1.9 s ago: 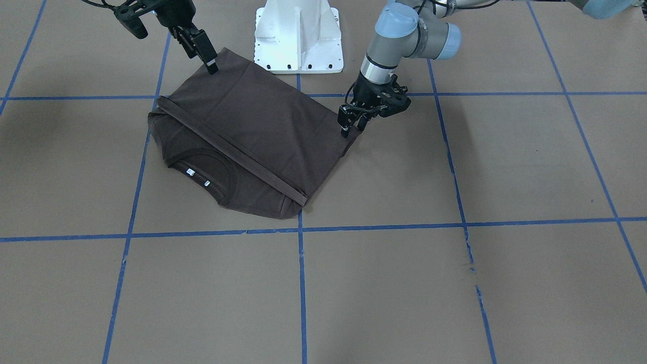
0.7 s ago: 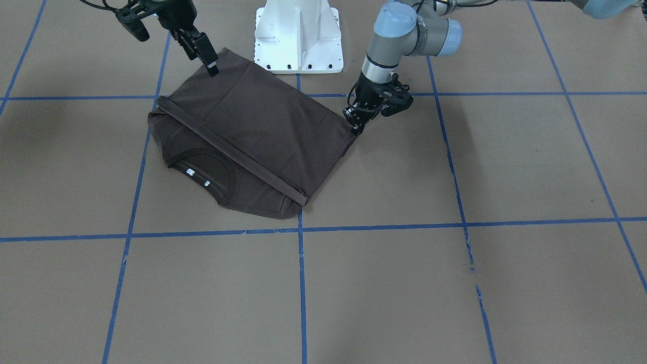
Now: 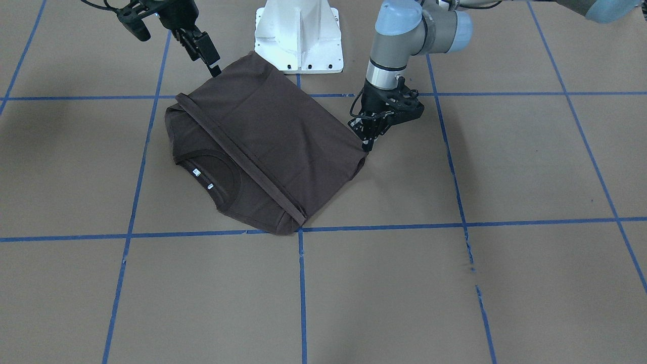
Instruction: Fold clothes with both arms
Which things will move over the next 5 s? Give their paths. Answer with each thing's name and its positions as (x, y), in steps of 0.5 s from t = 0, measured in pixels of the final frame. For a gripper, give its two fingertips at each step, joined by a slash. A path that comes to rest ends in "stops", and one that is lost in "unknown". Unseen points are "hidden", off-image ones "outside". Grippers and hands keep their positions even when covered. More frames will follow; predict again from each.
dark brown T-shirt: (263, 143) (277, 176) (287, 198) stops
robot's left gripper: (366, 151)/(365, 151) (362, 232)/(362, 232) (365, 265)/(353, 271) (383, 204)/(361, 208) (390, 174)/(369, 176) (390, 172)/(370, 174) (390, 172)/(370, 174) (389, 166)/(369, 167) (390, 158)/(370, 158) stops
robot's right gripper: (217, 76)/(198, 62) (216, 83)/(197, 68) (231, 91)/(212, 77) (253, 107)/(230, 94) (264, 110)/(232, 105) (261, 106)/(228, 105) (260, 108)/(228, 109) (248, 111)/(216, 114) (208, 110)/(174, 114) (224, 121)/(189, 124) (242, 125)/(209, 116)

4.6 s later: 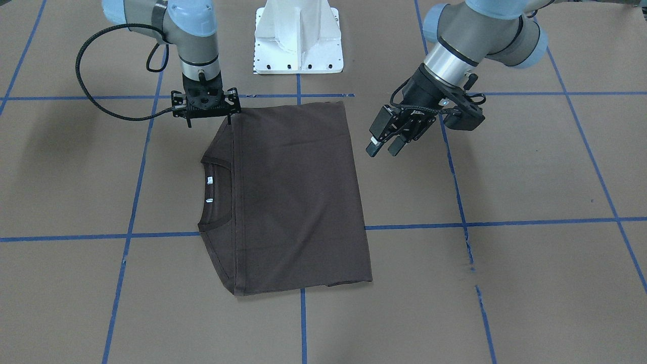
robot's left gripper: (390, 155)/(370, 155) (390, 154)/(369, 154) (390, 154)/(369, 154) (389, 152)/(369, 152) (388, 151)/(368, 151) (388, 150)/(368, 150) (387, 149)/(367, 148) (379, 136)/(361, 138) (355, 109)/(336, 113) (350, 102)/(332, 107) (351, 104)/(334, 110)
robot's right gripper: (228, 124)/(192, 126) (246, 125)/(216, 114) (250, 123)/(231, 110) (245, 124)/(229, 112) (243, 126)/(228, 114) (240, 126)/(229, 116) (238, 120)/(236, 119) (240, 116)/(239, 115) stops

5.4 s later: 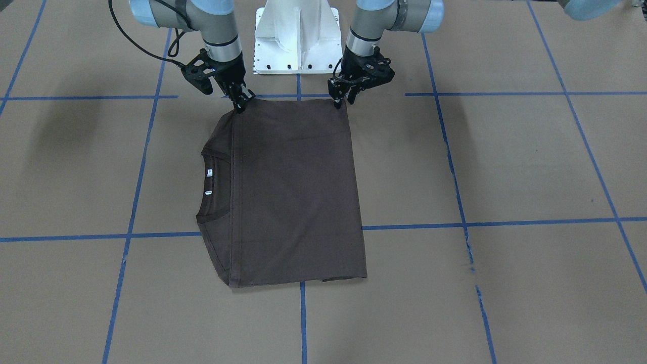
dark brown T-shirt: (284, 192) (284, 192) (284, 188) (282, 179) (281, 176) (281, 187) (280, 199) (280, 207) stops
robot's left gripper: (349, 105)/(336, 109) (340, 106)/(339, 106) (337, 97)/(337, 97) (339, 83)/(338, 83) (338, 87)/(337, 87) (346, 131)/(345, 132) (349, 168)/(349, 168) (369, 234)/(358, 236) (407, 254)/(372, 260) (354, 216)/(328, 216) (319, 203)/(319, 203)
robot's right gripper: (241, 113)/(240, 112) (241, 112)/(240, 112) (241, 109)/(239, 108) (237, 92)/(236, 92) (235, 90)/(234, 89) (226, 127)/(225, 126) (228, 170)/(227, 169) (232, 251)/(227, 245) (213, 297)/(192, 274) (201, 275)/(176, 251) (202, 268)/(177, 245)

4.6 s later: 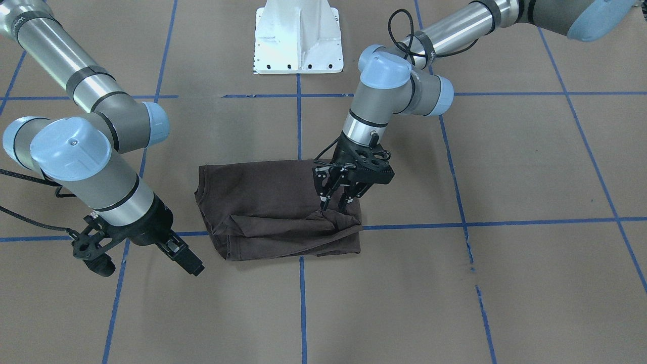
robot's left gripper: (342, 212)/(324, 212) (316, 203)/(316, 203) (318, 211)/(318, 211) (330, 272)/(329, 272) (336, 296)/(336, 296) (348, 277)/(348, 277) (358, 273)/(358, 273) (363, 274)/(363, 273) (403, 272)/(403, 272) (505, 260)/(505, 260) (575, 225)/(575, 225)
robot's right gripper: (199, 273)/(175, 249) (202, 267)/(178, 245) (203, 267)/(179, 244) (211, 260)/(186, 238) (224, 246)/(200, 226) (263, 222)/(244, 209) (264, 231)/(264, 231) (234, 270)/(234, 270) (149, 300)/(149, 300) (12, 298)/(12, 298) outside

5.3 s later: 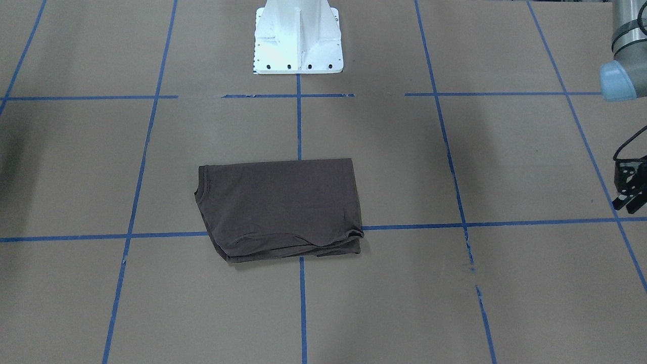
robot's left gripper: (619, 210)/(615, 209) outside outside outside outside outside outside outside outside outside outside

